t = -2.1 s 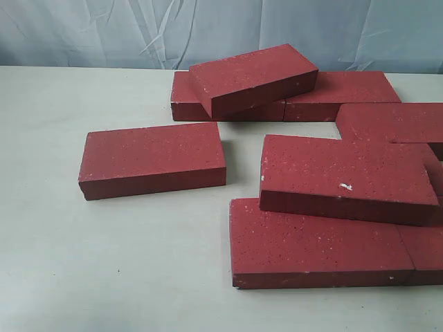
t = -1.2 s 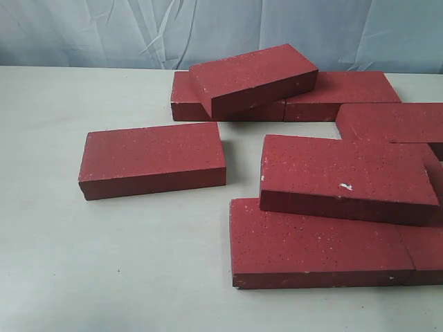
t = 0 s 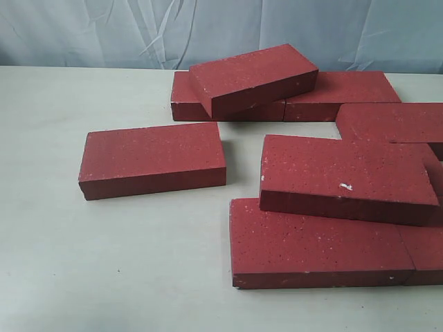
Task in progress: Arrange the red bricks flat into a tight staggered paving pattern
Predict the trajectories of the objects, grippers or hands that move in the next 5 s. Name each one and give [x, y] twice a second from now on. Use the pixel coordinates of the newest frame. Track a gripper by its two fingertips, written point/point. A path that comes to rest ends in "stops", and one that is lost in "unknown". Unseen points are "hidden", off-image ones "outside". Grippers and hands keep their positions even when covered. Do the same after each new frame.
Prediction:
red brick with white chip: [347, 180] [347, 180] [347, 180] [347, 180] [347, 180] [347, 180] [347, 180] [335, 181] [306, 184] [276, 187] [258, 189]
robot's right gripper: outside outside outside outside [426, 157]/[426, 157] [421, 154]/[421, 154] [424, 135]/[424, 135] [440, 162]/[440, 162] [407, 165]/[407, 165] [361, 168]/[361, 168] [322, 160]/[322, 160]

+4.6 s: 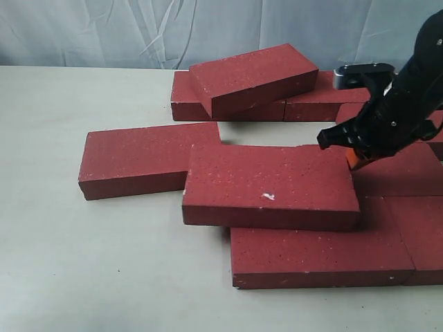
red brick with white chip: [271, 187] [255, 189] [248, 190] stops
robot's left gripper: outside outside outside outside outside outside outside outside outside [0, 106]/[1, 106] [7, 136]/[7, 136]
robot's right gripper: [348, 168]/[348, 168] [321, 157]/[321, 157] [328, 142]/[328, 142] [340, 139]/[340, 139] [347, 143]/[347, 143] [348, 145]/[348, 145] [348, 146]/[348, 146] [340, 150]/[340, 150] [333, 138]/[333, 138] [263, 125]/[263, 125] [182, 130]/[182, 130]

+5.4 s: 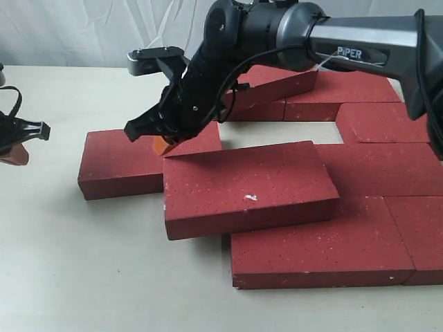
plain red brick: [152, 160] [152, 160] [152, 160] [152, 160] [152, 160] [152, 160] [152, 160] [154, 160] [167, 148] [181, 137] [199, 134]
red brick with white chip: [248, 190] [269, 186] [283, 186] [289, 189] [289, 189] [289, 190] [301, 203] stops
robot's left gripper: [26, 160]/[26, 160] [33, 168]/[34, 168] [33, 162]/[33, 162] [36, 157]/[36, 157] [39, 161]/[39, 161] [56, 168]/[56, 168] [62, 164]/[62, 164] [88, 165]/[88, 165] [103, 154]/[103, 154] [121, 135]/[121, 135] [142, 136]/[142, 136]
robot's right gripper: [156, 152]/[156, 152] [181, 179]/[181, 179] [202, 144]/[202, 144] [257, 148]/[257, 148] [265, 146]/[265, 146] [263, 152]/[263, 152] [244, 148]/[244, 148] [187, 185]/[187, 185] [196, 167]/[196, 167] [193, 155]/[193, 155] [204, 152]/[204, 152]

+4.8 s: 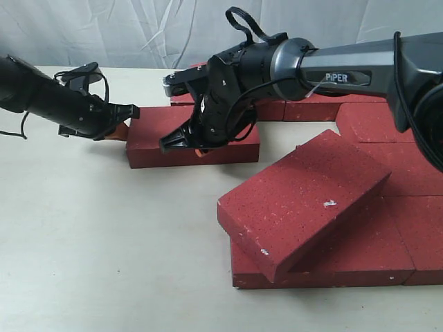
plain red brick: [193, 136] [209, 132] [218, 131] [222, 133] [226, 133] [228, 133] [230, 132] [230, 132] [230, 132] [233, 133] [237, 133]
robot's left gripper: [134, 138]/[134, 138] [152, 128]/[152, 128] [162, 126]/[162, 126] [148, 133]/[149, 133] [170, 139]/[171, 139] [173, 137]/[173, 137] [156, 138]/[157, 138] [158, 140]/[158, 139] [158, 143]/[158, 143] [164, 142]/[165, 142] [175, 135]/[176, 135]
robot's right gripper: [199, 152]/[199, 152] [212, 150]/[212, 150] [222, 150]/[222, 150] [198, 146]/[198, 146] [226, 152]/[226, 152] [235, 154]/[235, 154] [245, 159]/[245, 159] [248, 157]/[248, 157] [247, 159]/[247, 159] [266, 157]/[266, 157] [257, 147]/[257, 147]

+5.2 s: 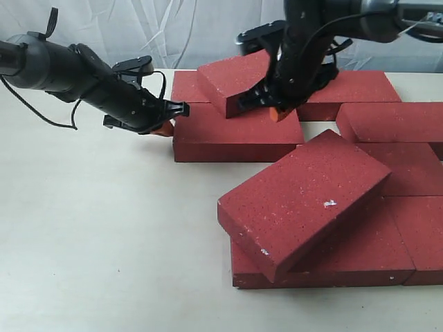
plain red brick: [239, 132] [251, 132] [263, 132] [269, 132] [277, 132] [285, 132] stops
robot's left gripper: [175, 132]/[175, 132] [189, 131]/[189, 131] [201, 136]/[201, 136] [208, 142]/[208, 142] [227, 143]/[228, 143] [225, 145]/[225, 145] [227, 148]/[227, 148] [180, 152]/[180, 152] [155, 178]/[155, 178] [167, 220]/[167, 220] [210, 230]/[210, 230]
robot's right gripper: [278, 117]/[278, 117] [317, 104]/[317, 104] [315, 104]/[315, 104] [315, 104]/[315, 104] [315, 104]/[315, 104] [315, 105]/[315, 105] [313, 107]/[313, 107] [334, 126]/[334, 126] [356, 116]/[356, 116] [388, 116]/[388, 116] [385, 142]/[385, 142]

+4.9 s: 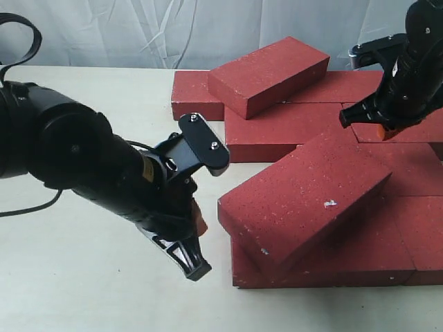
red brick with white chip: [301, 203] [301, 203] [298, 203] [261, 175] [202, 147] [132, 149] [125, 180] [128, 183] [129, 184] [139, 184] [151, 183]
robot's left gripper: [201, 233]/[202, 233] [224, 248]/[224, 248] [233, 241]/[233, 241] [199, 222]/[199, 222] [114, 155]/[114, 156] [51, 148]/[51, 148] [55, 175]/[55, 175] [57, 186]/[57, 186] [32, 177]/[32, 177] [58, 186]/[58, 186] [84, 186]/[85, 186]
robot's right gripper: [385, 136]/[385, 136] [379, 150]/[379, 150] [363, 160]/[363, 160] [342, 152]/[342, 152] [283, 136]/[283, 136] [221, 150]/[221, 150] [206, 182]/[206, 182] [209, 185]/[209, 185] [240, 174]/[240, 174] [257, 157]/[257, 157] [256, 154]/[256, 154]

